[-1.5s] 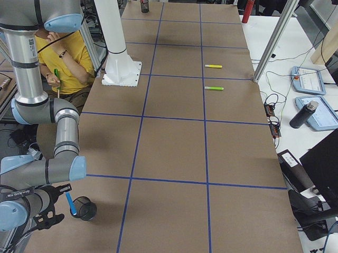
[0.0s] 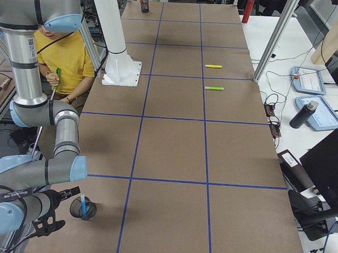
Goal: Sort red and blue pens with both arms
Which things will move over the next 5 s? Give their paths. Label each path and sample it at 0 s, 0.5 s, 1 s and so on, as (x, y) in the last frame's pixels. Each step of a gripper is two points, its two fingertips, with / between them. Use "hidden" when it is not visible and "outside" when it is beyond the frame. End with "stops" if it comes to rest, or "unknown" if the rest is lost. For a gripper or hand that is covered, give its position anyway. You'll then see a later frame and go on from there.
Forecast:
robot's right gripper: (78, 189)/(59, 197) (95, 200)/(75, 214) (141, 190)/(129, 211) (172, 173)/(170, 194) (191, 155)/(193, 172) (191, 156)/(193, 173) (189, 158)/(191, 175) (190, 159)/(192, 176) (190, 161)/(192, 178) (192, 160)/(195, 177) (193, 160)/(195, 177)

